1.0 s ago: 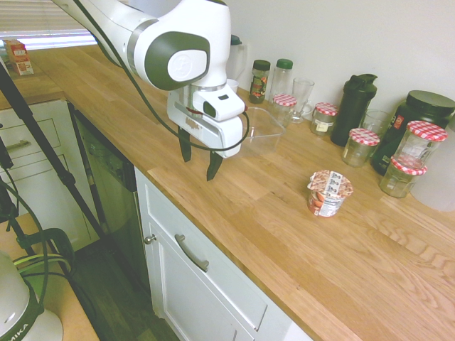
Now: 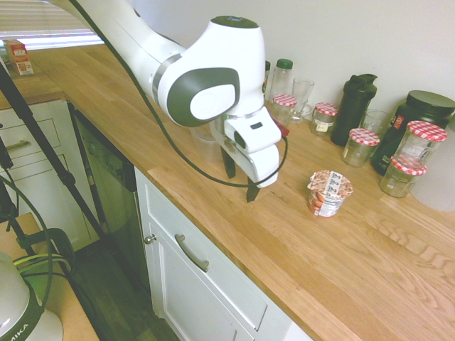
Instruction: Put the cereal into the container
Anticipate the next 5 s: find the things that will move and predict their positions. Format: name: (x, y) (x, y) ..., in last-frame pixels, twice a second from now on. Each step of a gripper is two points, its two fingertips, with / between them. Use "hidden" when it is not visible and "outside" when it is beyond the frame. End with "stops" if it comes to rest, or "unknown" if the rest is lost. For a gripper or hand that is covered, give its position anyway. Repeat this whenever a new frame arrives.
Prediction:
cereal cup: (328, 193) (328, 193) (328, 193) (329, 193) (329, 191) (323, 183) (293, 149) (262, 114) (244, 100) (246, 115) (245, 127)
gripper: (254, 198)/(236, 176) (290, 205)/(275, 181) (321, 212)/(308, 188) (340, 209)/(325, 186) (339, 209)/(324, 187) (337, 203)/(324, 183) (314, 151)/(298, 135) (269, 99)/(254, 92) (249, 109)/(234, 105) (256, 120)/(239, 115) (258, 139)/(240, 132)

